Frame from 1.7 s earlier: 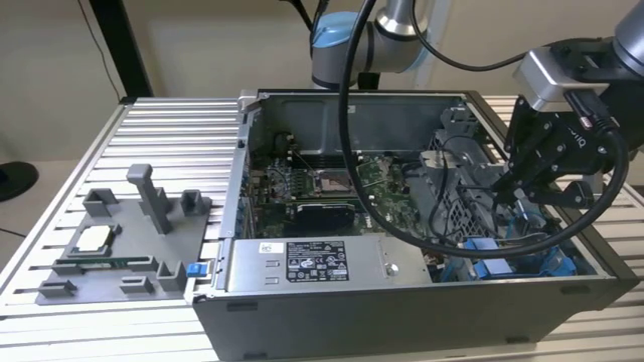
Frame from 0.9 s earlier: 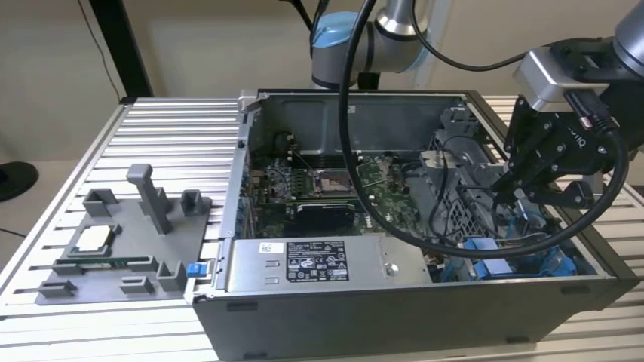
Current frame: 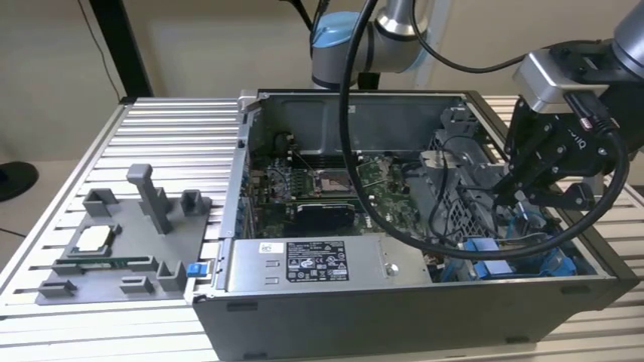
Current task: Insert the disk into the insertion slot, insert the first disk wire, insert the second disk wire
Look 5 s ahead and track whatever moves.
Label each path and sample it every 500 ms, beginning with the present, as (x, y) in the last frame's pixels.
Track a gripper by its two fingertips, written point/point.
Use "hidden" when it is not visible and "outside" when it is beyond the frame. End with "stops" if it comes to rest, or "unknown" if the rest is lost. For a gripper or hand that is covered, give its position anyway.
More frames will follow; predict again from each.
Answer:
black disk data cable: (470, 192) (472, 196) (473, 199) (476, 201) (477, 203) (478, 204) (479, 204) (482, 203) (486, 202) stops
gripper: (503, 196)/(503, 196) (507, 204)/(507, 204) (513, 214)/(513, 214) (516, 221)/(516, 221) (517, 226)/(517, 226) (517, 227)/(517, 227) (517, 228)/(517, 228) (521, 231)/(521, 231) stops

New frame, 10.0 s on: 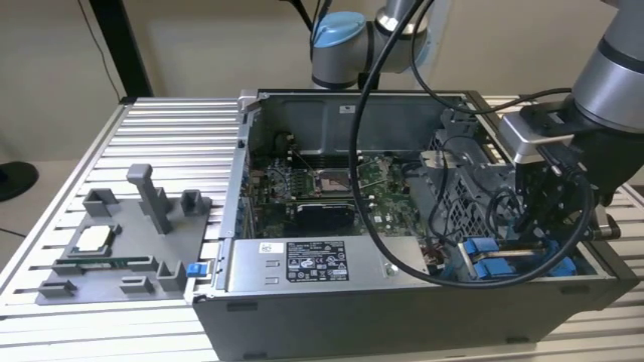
gripper: (526, 233)/(526, 233) (525, 234)/(525, 234) (524, 235)/(524, 235) (511, 200)/(550, 259) (513, 195)/(553, 254) (513, 193)/(554, 252) (515, 189)/(556, 248) (518, 184)/(561, 243) (520, 180)/(564, 240) stops

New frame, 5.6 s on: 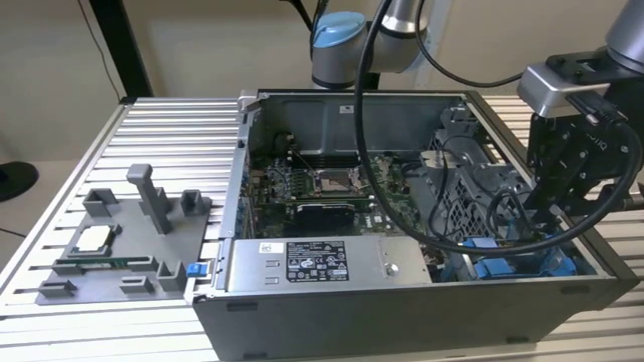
gripper: (523, 176)/(567, 236) (523, 176)/(568, 235) (528, 176)/(573, 235) (534, 176)/(581, 235) (542, 175)/(590, 234) (548, 175)/(597, 233) (554, 174)/(604, 233) stops

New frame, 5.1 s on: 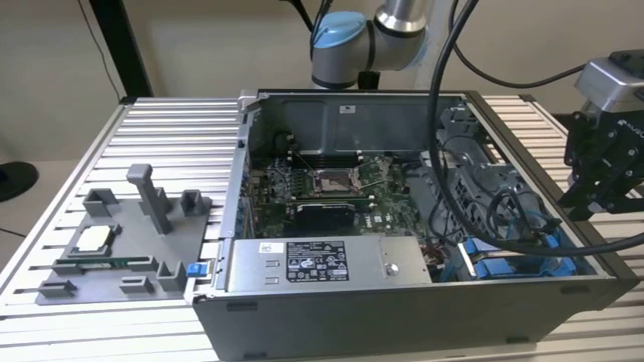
gripper: (556, 174)/(606, 233) (547, 174)/(596, 233) (545, 174)/(593, 233) (551, 175)/(600, 233) (556, 177)/(605, 235) (554, 180)/(602, 238) (551, 182)/(599, 240) (548, 183)/(595, 241) (545, 183)/(590, 241) (543, 181)/(585, 240) (546, 196)/(568, 226)

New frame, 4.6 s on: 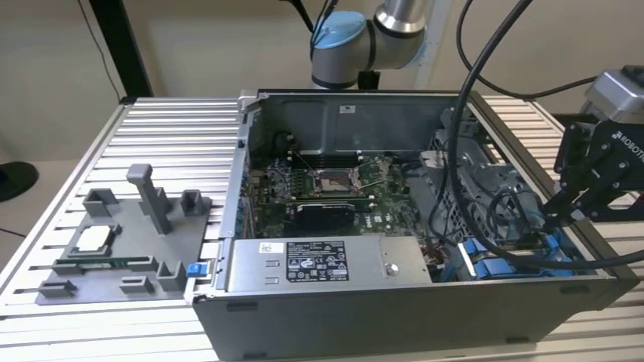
thin disk power cable: (524, 201) (524, 201) (523, 199) (523, 198) (522, 195) (517, 190) (509, 188) (501, 187) (497, 190) (498, 194) (498, 198)
gripper: (542, 181)/(584, 239) (552, 213)/(552, 213) (552, 213)/(552, 213) (551, 213)/(551, 213) (553, 208)/(553, 208) (550, 203)/(550, 203) (536, 203)/(536, 203) (521, 204)/(521, 204) (522, 209)/(522, 209) (521, 215)/(521, 215) (520, 220)/(520, 220)

